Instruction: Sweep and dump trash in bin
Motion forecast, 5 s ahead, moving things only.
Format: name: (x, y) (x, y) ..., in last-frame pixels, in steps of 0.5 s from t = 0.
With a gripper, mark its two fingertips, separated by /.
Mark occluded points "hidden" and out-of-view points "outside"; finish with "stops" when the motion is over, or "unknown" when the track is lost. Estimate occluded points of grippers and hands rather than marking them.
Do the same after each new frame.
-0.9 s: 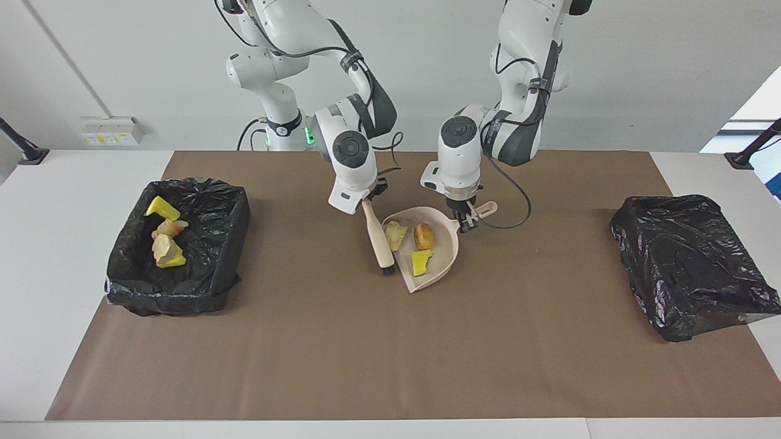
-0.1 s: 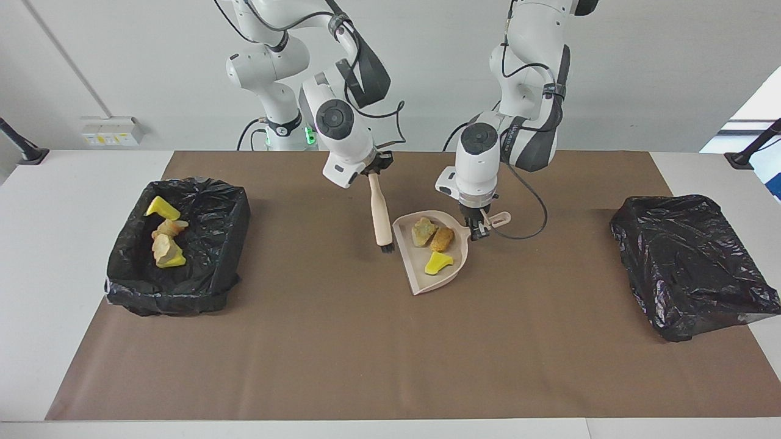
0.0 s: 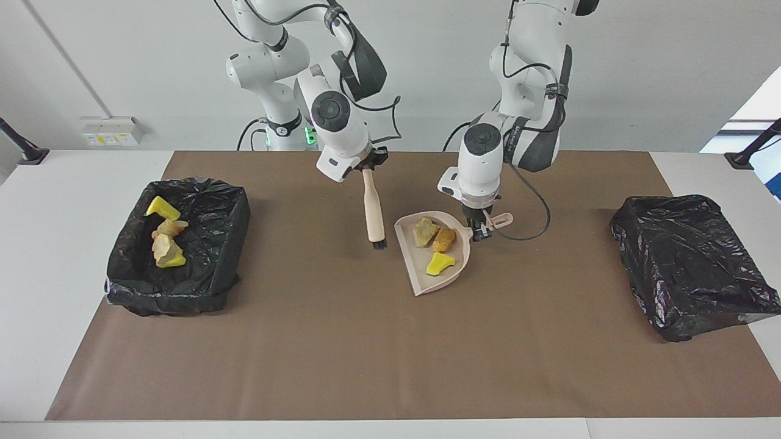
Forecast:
beige hand brush: (372, 210) (375, 187) (385, 183) (388, 181) (388, 190) (387, 196) stops
pale pink dustpan: (437, 248) (492, 245) (604, 230) (685, 222) (716, 220) (742, 215) (740, 218) (672, 242) (556, 273) (480, 289) (435, 298)
yellow sponge piece: (439, 263) (498, 261) (615, 245) (698, 236) (713, 237) (711, 243) (702, 249) hidden (704, 251) stops
orange-brown food scrap: (444, 239) (499, 237) (608, 219) (689, 210) (689, 218) (680, 223) (673, 223) stops
pale yellowish food scrap: (425, 230) (477, 227) (581, 212) (660, 204) (667, 209) stops
robot's left gripper: (472, 231)/(477, 240) (529, 228)/(535, 237) (642, 207)/(651, 216) (732, 195)/(743, 203) (775, 194)/outside outside outside (734, 216)/(740, 227) (594, 238)/(604, 247) (494, 246)/(505, 251) (436, 253)/(447, 255)
robot's right gripper: (363, 169)/(372, 167) (369, 148)/(378, 148) (383, 151)/(391, 151) (385, 151)/(392, 151) (386, 160)/(394, 160) (383, 168)/(390, 169) (383, 169)/(390, 169) (378, 169)/(399, 168) (362, 184)/(394, 183) (304, 203)/(338, 209) (249, 196)/(286, 201)

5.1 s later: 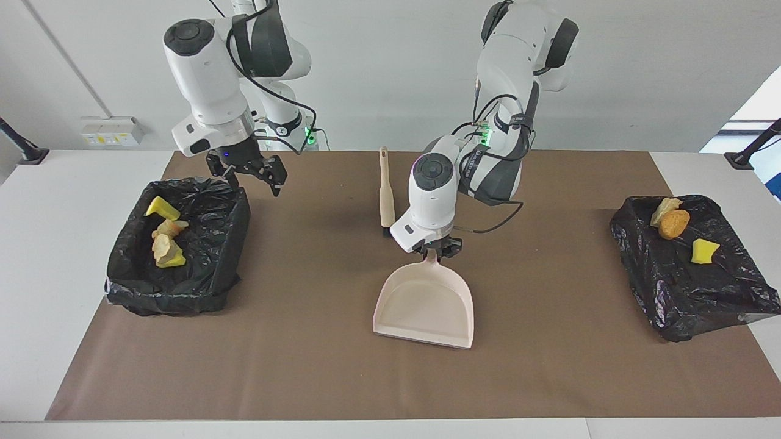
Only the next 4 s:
pale pink dustpan: (425, 300) (405, 301) (387, 300) stops
robot's left gripper: (426, 258)/(438, 259) (405, 259)/(417, 260) (386, 258)/(398, 259) (381, 260)/(392, 262) (391, 250)/(427, 252) (478, 215)/(515, 217) (539, 173)/(579, 176) (587, 124)/(632, 128) (590, 124)/(635, 130)
robot's right gripper: (238, 188)/(276, 194) (198, 155)/(240, 160) (171, 134)/(214, 139) (167, 134)/(210, 139) (162, 133)/(205, 139) (164, 134)/(207, 138) stops

